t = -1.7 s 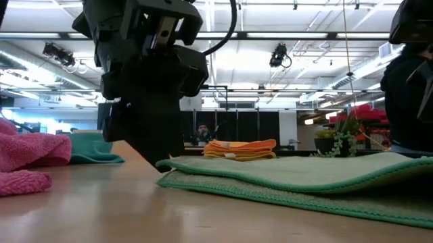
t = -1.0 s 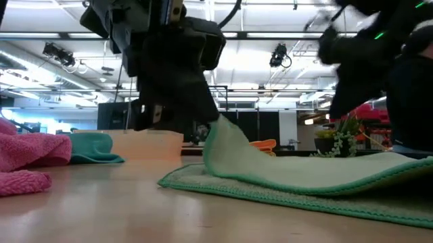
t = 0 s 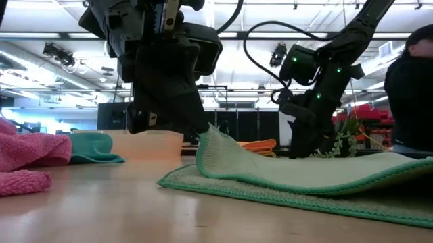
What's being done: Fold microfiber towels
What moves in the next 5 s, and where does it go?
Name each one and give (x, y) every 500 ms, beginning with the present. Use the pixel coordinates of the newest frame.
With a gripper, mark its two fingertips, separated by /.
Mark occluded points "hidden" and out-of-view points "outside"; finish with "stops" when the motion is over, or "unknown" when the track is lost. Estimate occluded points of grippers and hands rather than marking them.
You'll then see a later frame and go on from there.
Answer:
robot's left gripper: (202, 132)/(202, 131) (201, 134)/(201, 133) (200, 134)/(201, 132) (199, 136)/(200, 133) (202, 133)/(203, 130) (225, 80)/(225, 79) (184, 128)/(184, 126) (151, 164)/(158, 147) (220, 113)/(222, 101) (221, 179)/(221, 179) (217, 183)/(217, 183)
robot's right gripper: (292, 159)/(299, 161) (293, 153)/(296, 154) (292, 157)/(300, 159) (294, 158)/(299, 159) (295, 155)/(296, 156) (294, 145)/(296, 146) (286, 150)/(287, 151) (284, 150)/(288, 153) (357, 126)/(357, 131) (403, 107)/(403, 108) outside

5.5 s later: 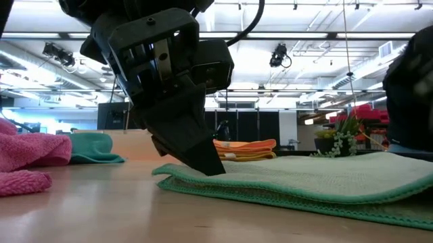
light green microfiber towel: (317, 186) (317, 187) (317, 188) (289, 195) (260, 202) (260, 202) (260, 202) (262, 200) (265, 198) (279, 170) (297, 136)
robot's left gripper: (216, 184)/(216, 184) (215, 185)/(215, 185) (217, 183)/(217, 183) (169, 198)/(169, 197) (214, 40)/(210, 26) (71, 132)/outside (105, 182)/outside (113, 222)/outside (121, 225)/(85, 238) (106, 231)/(86, 238) (99, 233)/(95, 234)
robot's right gripper: outside outside outside (389, 154)/(389, 154) (420, 76)/(420, 76) outside outside outside outside outside outside

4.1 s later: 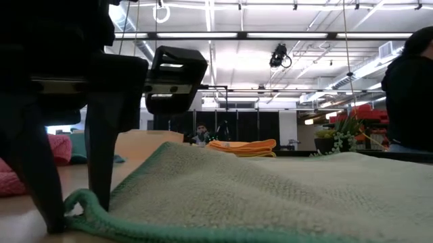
light green microfiber towel: (265, 197) (283, 163) (300, 129) (318, 95) (305, 122) (332, 189) (335, 188) (333, 188) (331, 178) (329, 151) (322, 141)
robot's left gripper: (115, 227)/(83, 239) (104, 232)/(86, 238) (107, 228)/(105, 228) outside outside (157, 227)/(152, 229) (189, 228)/outside outside outside (174, 231)/(172, 232) outside

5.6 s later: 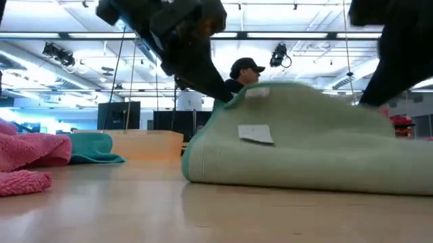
light green microfiber towel: (313, 144) (308, 155) (315, 166) (316, 167) (321, 165) (321, 166) (317, 170) (312, 176) (330, 173) (335, 172) (342, 172)
robot's left gripper: (229, 99)/(229, 99) (232, 121)/(233, 120) (231, 113)/(233, 107) (241, 167)/(241, 167) (291, 28)/(291, 21) (267, 155)/(267, 154) (245, 175)/(244, 174) (256, 120)/(255, 120) (232, 157)/(231, 156) (293, 105)/(293, 105) (292, 165)/(292, 165)
robot's right gripper: (363, 110)/(363, 110) (359, 131)/(359, 131) (349, 89)/(353, 96) (387, 174)/(387, 174) (372, 102)/(372, 102) (329, 138)/(329, 138) (421, 163)/(421, 163) (379, 105)/(379, 105) (406, 163)/(406, 163) (380, 64)/(380, 64) outside

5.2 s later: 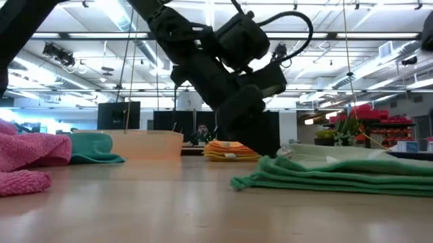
light green microfiber towel: (345, 171) (342, 171) (344, 171) (346, 170) (346, 170) (346, 170) (346, 171) (346, 170) (324, 154) (269, 123) (242, 105)
robot's left gripper: (285, 166)/(285, 166) (288, 114)/(288, 113) (273, 149)/(273, 149) (268, 133)/(268, 133) (244, 113)/(249, 109) (245, 161)/(270, 148) (255, 171)/(278, 161) (261, 180)/(268, 178) (257, 137)/(258, 136) (224, 75)/(225, 75) (216, 59)/(217, 59)
robot's right gripper: outside (405, 83)/(401, 85) (369, 151)/(369, 152) (357, 149)/(358, 151) (361, 124)/(364, 131) (373, 138)/(385, 154) (362, 153)/(377, 170) (359, 160)/(363, 164) (328, 117)/(328, 117) (278, 68)/(278, 69) (266, 53)/(266, 53)

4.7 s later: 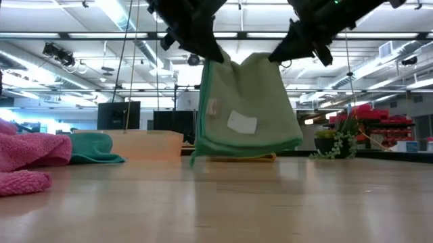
light green microfiber towel: (245, 110) (239, 101) (231, 110) (235, 124) (241, 134) (240, 139) stops
robot's left gripper: (220, 63)/(221, 63) (214, 64)/(214, 64) (211, 76)/(212, 76) (210, 104)/(211, 104) (198, 111)/(204, 112) (216, 115)/(222, 115) (219, 138)/(222, 140) (215, 141)/(217, 142) (211, 89)/(213, 89) (140, 88)/(134, 86) (88, 123)/(84, 126)
robot's right gripper: (272, 62)/(272, 62) (264, 58)/(264, 58) (263, 79)/(263, 79) (264, 101)/(264, 101) (267, 119)/(267, 119) (263, 119)/(269, 121) (258, 118)/(262, 120) (258, 140)/(258, 140) (260, 118)/(260, 118) (275, 97)/(275, 97) (293, 90)/(293, 90)

